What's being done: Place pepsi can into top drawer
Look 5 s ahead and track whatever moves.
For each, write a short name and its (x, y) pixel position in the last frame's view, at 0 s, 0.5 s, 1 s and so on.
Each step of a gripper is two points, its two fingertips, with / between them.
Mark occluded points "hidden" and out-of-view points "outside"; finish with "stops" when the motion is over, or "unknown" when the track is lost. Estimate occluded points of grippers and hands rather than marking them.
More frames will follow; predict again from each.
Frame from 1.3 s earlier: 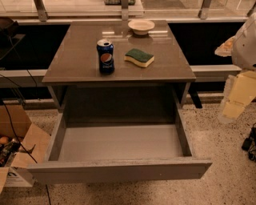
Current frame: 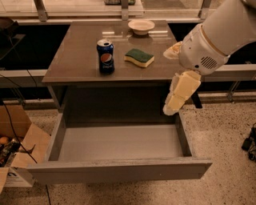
blue pepsi can: (106, 57) (106, 57) (106, 57) (106, 57) (106, 57) (105, 57) (103, 57) (100, 58) (103, 60) (109, 70) (114, 95)
robot gripper: (168, 112)/(165, 54) (160, 110)/(159, 54) (139, 105)/(145, 53) (127, 95)/(134, 48) (115, 85)/(124, 43) (105, 76)/(114, 40) (99, 70)/(107, 41) (93, 64)/(101, 42) (96, 65)/(103, 43) (101, 75)/(108, 52) (106, 101)/(113, 78)

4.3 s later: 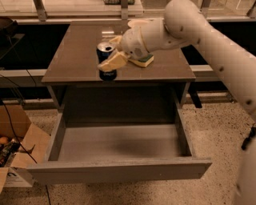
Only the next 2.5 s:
blue pepsi can: (107, 61) (112, 86) (117, 112) (124, 133) (133, 137) (138, 132)
robot gripper: (99, 67)/(106, 43) (105, 93)/(112, 69) (110, 119)/(117, 95) (117, 140)/(123, 117) (126, 143)/(132, 123) (131, 138)/(136, 118)

